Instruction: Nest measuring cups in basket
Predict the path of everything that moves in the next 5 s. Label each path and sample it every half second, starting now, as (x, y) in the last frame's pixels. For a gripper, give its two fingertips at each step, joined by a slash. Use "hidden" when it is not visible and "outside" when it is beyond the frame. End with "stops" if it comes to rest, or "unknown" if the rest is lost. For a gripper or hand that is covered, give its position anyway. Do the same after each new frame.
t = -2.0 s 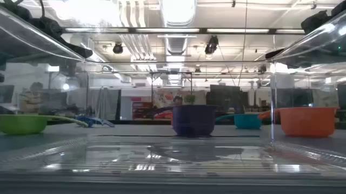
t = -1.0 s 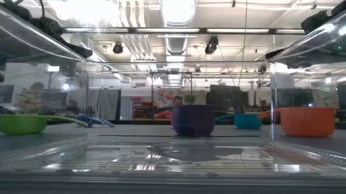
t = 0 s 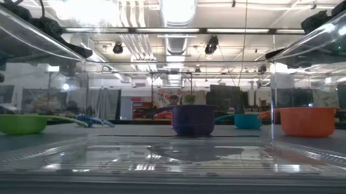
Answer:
robot's right gripper: (267, 65)/(267, 65) (267, 65)/(267, 65) (267, 65)/(267, 65) (267, 65)/(267, 65) (267, 65)/(267, 65) (267, 65)/(267, 65) (267, 65)/(267, 65) (267, 65)/(267, 65) (267, 65)/(267, 65) (266, 63)/(266, 63) (265, 51)/(265, 51)

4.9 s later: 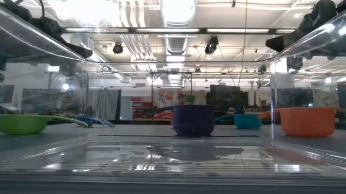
orange measuring cup: (305, 121) (305, 121) (305, 121) (305, 121) (305, 121) (305, 121) (305, 121) (304, 121) (293, 112) (258, 83) (217, 72)
robot's right gripper: (265, 52)/(265, 52) (271, 55)/(271, 55) (277, 77)/(277, 77) (282, 90)/(282, 90) (283, 87)/(283, 88) (289, 96)/(288, 99) (296, 102)/(294, 104) (302, 118)/(300, 118) (293, 104)/(293, 104) (247, 57)/(247, 57) (206, 51)/(206, 51)

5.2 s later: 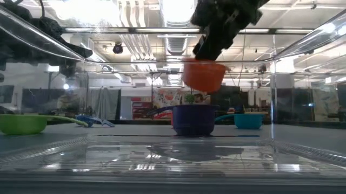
orange measuring cup: (203, 75) (199, 90) (196, 99) (196, 110) (196, 116) (196, 116) (196, 116) (196, 116) (197, 116) stops
purple measuring cup: (191, 120) (192, 119) (195, 118) (197, 120) stops
red measuring cup: (181, 120) (181, 120) (181, 120) (181, 120) (181, 120) (181, 120) (186, 105) (192, 88) (197, 77) (199, 95) (198, 98)
robot's right gripper: (197, 62)/(197, 62) (190, 72)/(190, 72) (190, 84)/(189, 85) (190, 73)/(188, 77) (193, 98)/(192, 99) (190, 110)/(189, 110) (191, 117)/(191, 117) (196, 87)/(196, 87) (213, 79)/(213, 79) (216, 86)/(211, 87) (219, 90)/(213, 90)

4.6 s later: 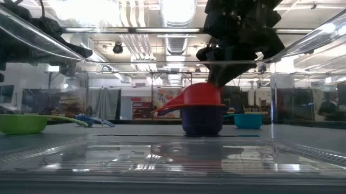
red measuring cup: (199, 98) (198, 98) (197, 98) (195, 96) (194, 92) (194, 91) (195, 96) (197, 103) (197, 110) stops
robot's right gripper: (217, 87)/(211, 87) (218, 90)/(213, 90) (214, 90)/(213, 90) (212, 89)/(211, 89) (211, 78)/(210, 78) (209, 82)/(209, 82) (215, 87)/(214, 87) (217, 88)/(213, 85) (210, 50)/(208, 51) (240, 84)/(241, 84) (246, 111)/(250, 109)

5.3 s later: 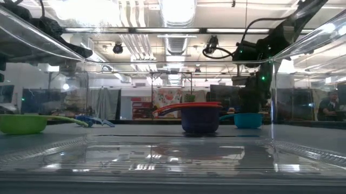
teal measuring cup: (246, 120) (230, 120) (226, 120) (226, 120) (224, 120) (223, 120) (223, 120) (223, 120) (224, 119) (227, 111) (214, 80)
robot's right gripper: (244, 117)/(248, 115) (237, 100)/(237, 100) (239, 97)/(239, 97) (244, 118)/(244, 116) (226, 105)/(225, 103) (233, 108)/(230, 104) (238, 112)/(234, 108) (236, 111)/(232, 107) (233, 125)/(229, 120) (226, 102)/(226, 102) (215, 66)/(215, 66)

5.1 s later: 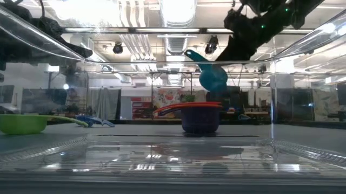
teal measuring cup: (212, 76) (203, 84) (200, 92) (198, 100) (196, 108) stops
robot's left gripper: (92, 55)/(92, 55) (92, 55)/(92, 55) (92, 55)/(92, 55) (92, 55)/(92, 55) (92, 55)/(92, 55) (92, 55)/(92, 55) (92, 55)/(92, 55) (92, 55)/(92, 55) (92, 54)/(92, 54) (92, 40)/(92, 40) (98, 55)/(98, 55)
robot's right gripper: (214, 66)/(214, 66) (202, 75)/(202, 75) (196, 85)/(196, 85) (195, 85)/(196, 84) (194, 80)/(197, 78) (193, 59)/(195, 60) (221, 51)/(220, 53) (229, 54)/(228, 56) (223, 20)/(221, 23) (225, 24)/(223, 27) (227, 30)/(225, 33)

